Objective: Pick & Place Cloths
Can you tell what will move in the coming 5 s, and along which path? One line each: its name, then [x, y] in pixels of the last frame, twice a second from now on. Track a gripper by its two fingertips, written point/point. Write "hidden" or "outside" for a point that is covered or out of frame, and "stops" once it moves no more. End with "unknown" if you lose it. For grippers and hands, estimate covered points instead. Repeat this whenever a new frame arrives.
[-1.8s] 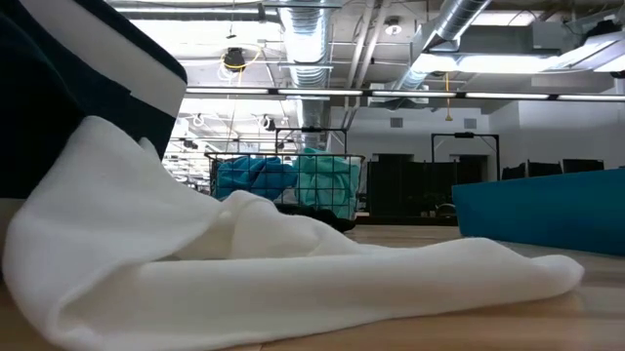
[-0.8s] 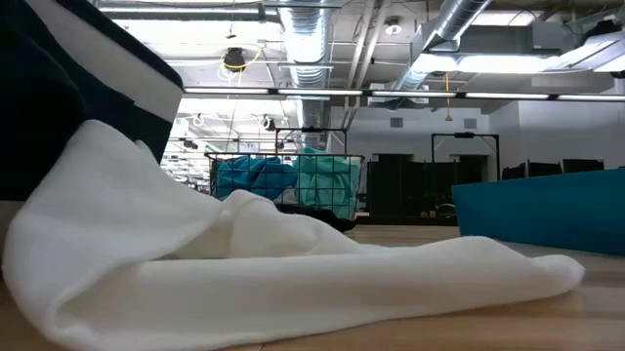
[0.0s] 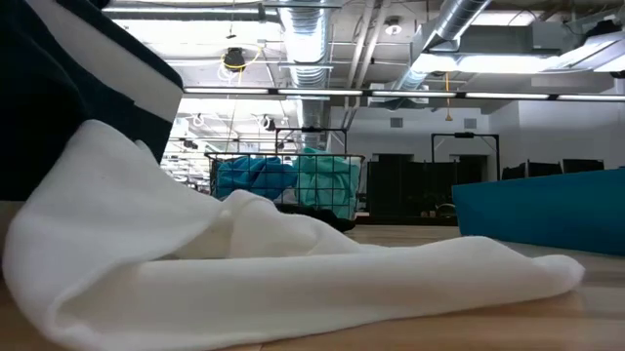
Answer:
black sock: [301, 217] [301, 217] [301, 217] [298, 206] [295, 186] [291, 166] [255, 123] [221, 93] [226, 81] [250, 90] [437, 34]
left gripper: outside [222, 89]/[227, 83] [262, 162]/[278, 154] [279, 167]/[295, 159] [283, 145]/[294, 138] [286, 124]/[294, 118] [269, 53]/[273, 47] [251, 3]/[254, 0] [253, 4]/[255, 0] [255, 3]/[254, 0] outside
right gripper: outside outside outside outside outside outside outside outside [259, 25]/[266, 16] [266, 12]/[270, 9] outside

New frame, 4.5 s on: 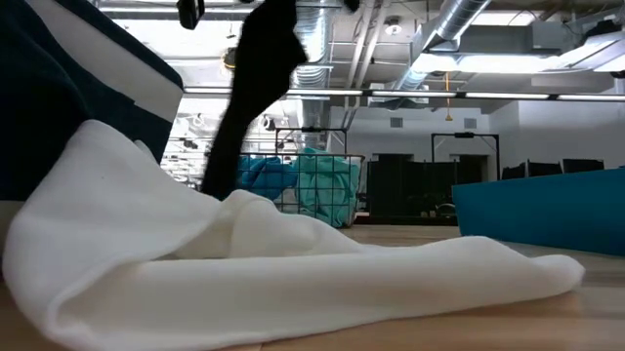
black sock: [250, 90] [437, 34] [491, 83] [518, 88] [558, 114] [555, 132] [546, 147] [547, 159] [548, 171] [548, 177] [547, 179]
left gripper: [255, 3]/[254, 0] outside outside outside outside outside outside outside [249, 1]/[244, 0] [237, 44]/[235, 43] [218, 117]/[220, 114]
right gripper: [266, 12]/[270, 9] outside outside [535, 0]/[542, 0] [559, 40]/[566, 40] [533, 81]/[541, 82] [515, 117]/[524, 119] [527, 148]/[536, 149] [539, 178]/[549, 179] [536, 180]/[549, 183] [522, 163]/[541, 169]

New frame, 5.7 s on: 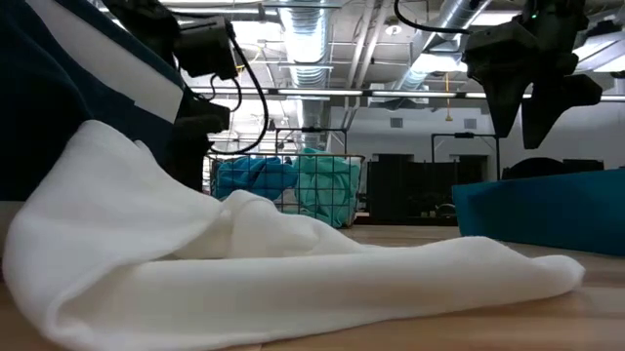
grey-green sock: hidden hidden hidden [236, 127] [243, 117] [249, 106] [272, 92] [360, 80] [528, 85] [573, 131] [575, 165]
left gripper: [190, 218]/[199, 214] [199, 173]/[207, 168] [207, 127]/[214, 123] [216, 82]/[222, 77] [226, 64]/[230, 59] [235, 46]/[239, 41] [242, 36]/[246, 28] [244, 38]/[250, 23] [246, 40]/[248, 15] stops
right gripper: [502, 139]/[530, 149] [454, 98]/[477, 103] [407, 58]/[424, 58] [359, 17]/[371, 12] [317, 35]/[323, 29] [274, 53]/[274, 46] [271, 63]/[268, 55] [356, 61]/[355, 56] [500, 64]/[504, 61] [590, 124]/[595, 122] [609, 178]/[618, 177]

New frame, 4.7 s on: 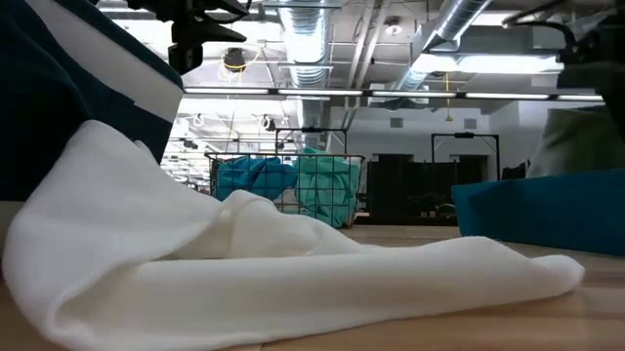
grey-green sock: [578, 153] [573, 169] [570, 165] [571, 168] [570, 180] [558, 181] [542, 175] stops
left gripper: [247, 39]/[249, 14] [248, 38]/[250, 13] [249, 40]/[251, 16] [249, 42]/[251, 17] [249, 44]/[252, 20] [249, 42]/[251, 18] [273, 39]/[275, 9] [319, 58]/[319, 18] [329, 133]/[330, 112] [312, 196]/[315, 189] [294, 230]/[299, 225]
right gripper: [621, 154]/[623, 152] [601, 183]/[610, 182] [581, 165]/[592, 165] [580, 149]/[600, 153] [573, 192]/[586, 193] [549, 184]/[559, 183] [498, 101]/[505, 100] [485, 72]/[492, 72] stops

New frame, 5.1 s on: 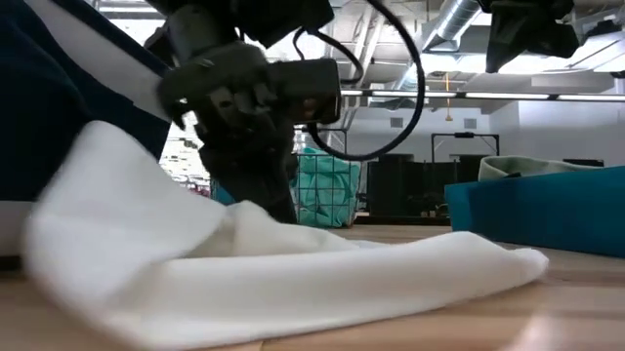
white cloth: [234, 257] [251, 233] [246, 229] [246, 229] [248, 230] [257, 228] [292, 167] [310, 86] [271, 95] [285, 147] [285, 153]
left gripper: [290, 237]/[296, 232] [326, 108]/[324, 102] outside [361, 130]/[355, 123] [345, 199]/[350, 192] [335, 246]/[346, 241] [339, 158]/[348, 154] [324, 46]/[331, 41] [280, 67]/[286, 64] [304, 140]/[310, 137] [309, 161]/[316, 156]
right gripper: [486, 72]/[494, 72] [486, 72]/[494, 72] [481, 63]/[490, 66] [479, 60]/[489, 64] [478, 60]/[489, 64] [478, 60]/[489, 64] [478, 60]/[489, 64] [477, 60]/[488, 64] [475, 58]/[486, 63] stops

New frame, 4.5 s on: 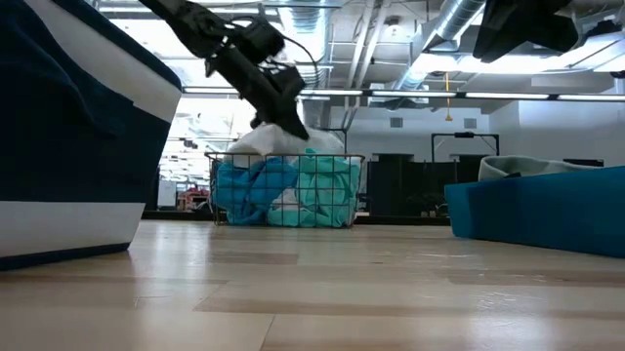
left gripper: [304, 140]/[310, 137] [309, 161]/[316, 156] [286, 91]/[297, 83] [245, 141]/[252, 137] [236, 151]/[243, 147] [235, 67]/[234, 64] outside [169, 24]/[165, 20] [174, 44]/[171, 38] [165, 23]/[162, 20] outside
right gripper: [473, 57]/[485, 62] [473, 57]/[485, 62] [473, 57]/[485, 62] [472, 57]/[485, 63] [468, 59]/[481, 64] [454, 45]/[465, 49] outside [460, 19]/[466, 23] [468, 37]/[472, 42] [473, 59]/[475, 66] [471, 72]/[474, 78]

